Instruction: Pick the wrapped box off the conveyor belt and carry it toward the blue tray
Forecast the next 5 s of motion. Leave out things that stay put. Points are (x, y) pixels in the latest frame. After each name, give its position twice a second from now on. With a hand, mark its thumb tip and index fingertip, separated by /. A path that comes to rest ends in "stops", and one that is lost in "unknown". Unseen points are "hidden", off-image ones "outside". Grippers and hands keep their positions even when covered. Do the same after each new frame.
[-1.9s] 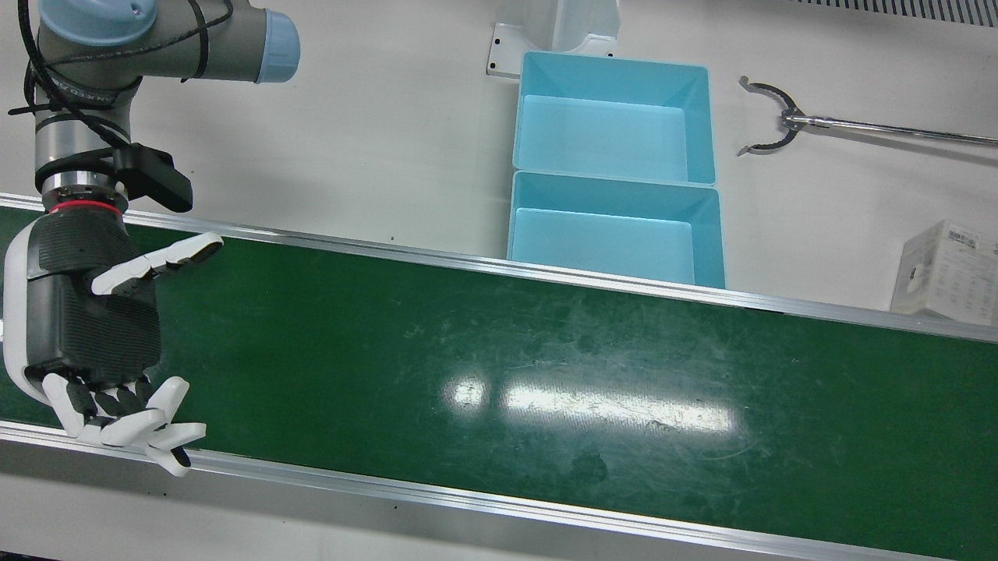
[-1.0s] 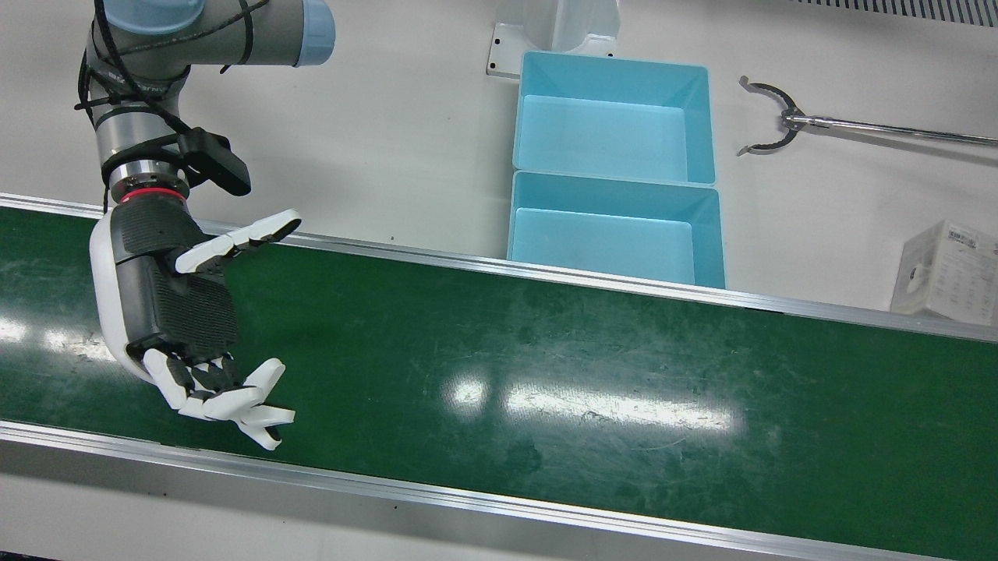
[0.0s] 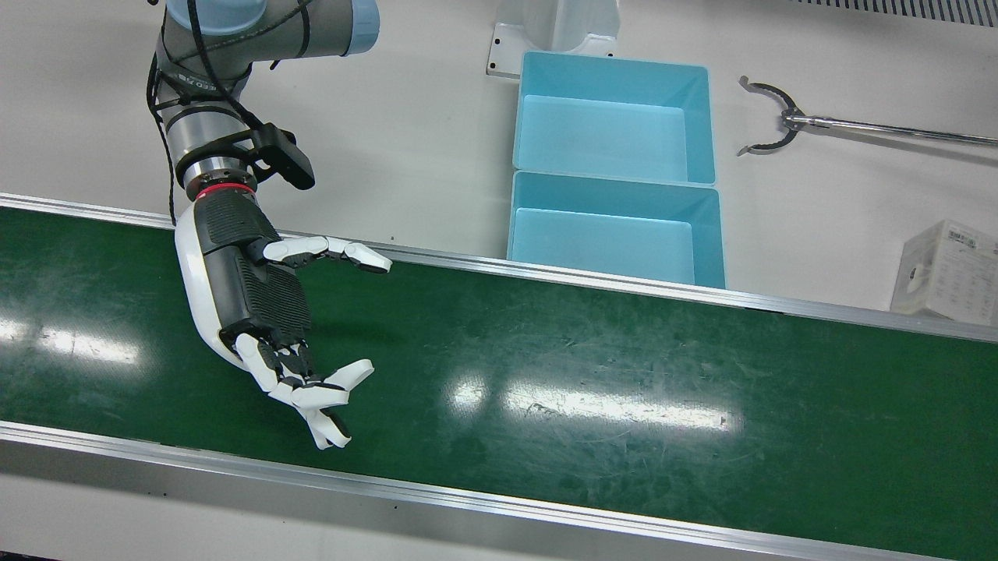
white plastic-wrapped box: hidden hidden hidden hidden hidden (982, 420) (974, 412) (959, 406) (939, 401) (919, 396) (875, 389)
five-fingered robot hand: (388, 265)/(346, 397) (402, 256)/(360, 393) (415, 248)/(373, 388) (425, 239)/(383, 383) (402, 229)/(356, 376) (389, 222)/(340, 373) stops

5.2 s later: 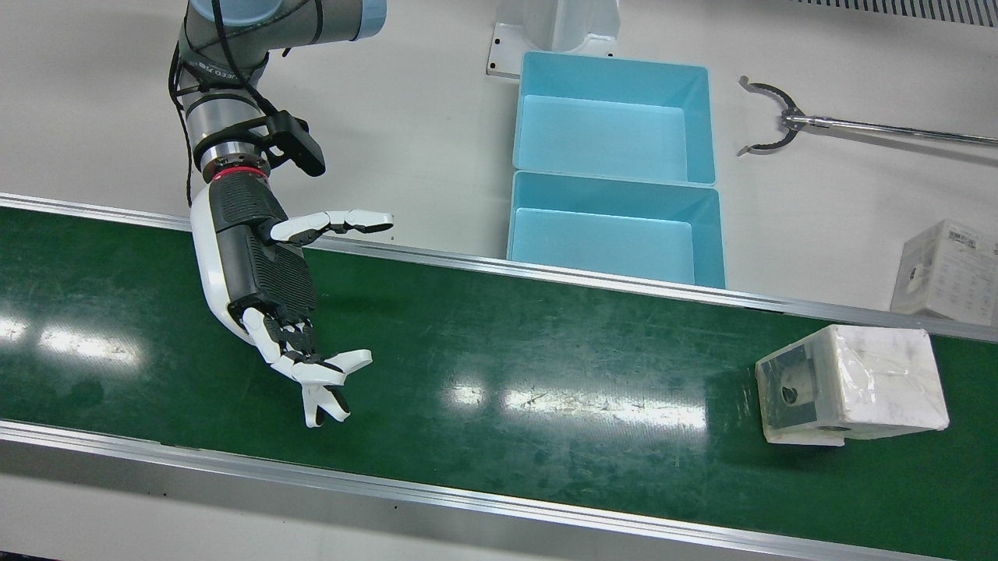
white plastic-wrapped box: (851, 385) (817, 380) (782, 375) (744, 370) (704, 364) (668, 358) (633, 353) (596, 348) (540, 341) (485, 333) (488, 295)
five-fingered robot hand: (393, 220)/(345, 377) (390, 208)/(342, 385) (386, 197)/(339, 392) (389, 218)/(347, 397) (395, 252)/(359, 401) (398, 257)/(357, 404) (398, 244)/(348, 407) (402, 234)/(345, 410) (432, 244)/(383, 415) (463, 254)/(421, 419) (485, 227)/(462, 378)

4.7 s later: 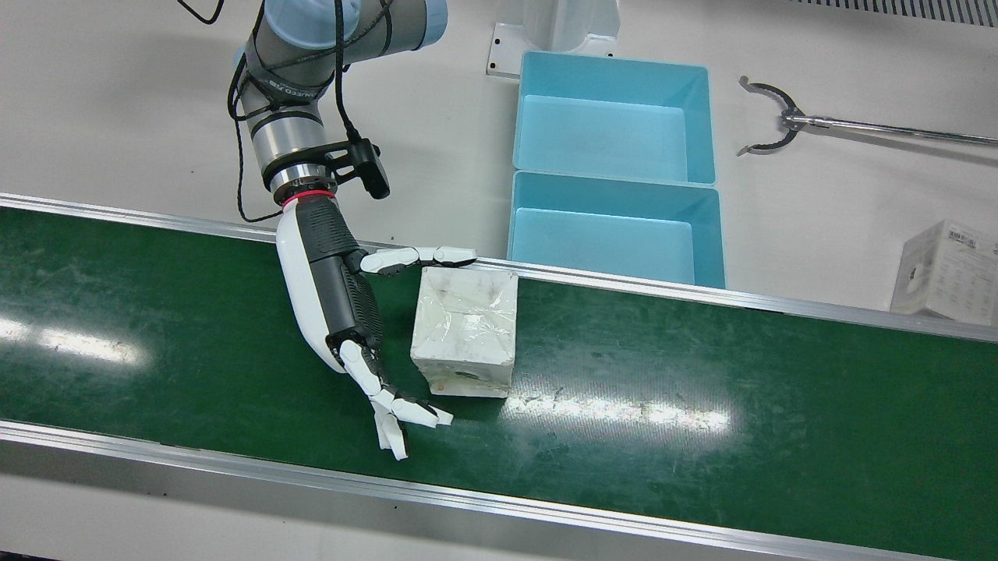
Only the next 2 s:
white plastic-wrapped box: (465, 330) (501, 275) (536, 219) (571, 168) (591, 165)
five-fingered robot hand: (474, 257)/(435, 421) (491, 210)/(477, 354) (508, 163)/(519, 287) (527, 120)/(560, 226) (558, 114)/(592, 222)

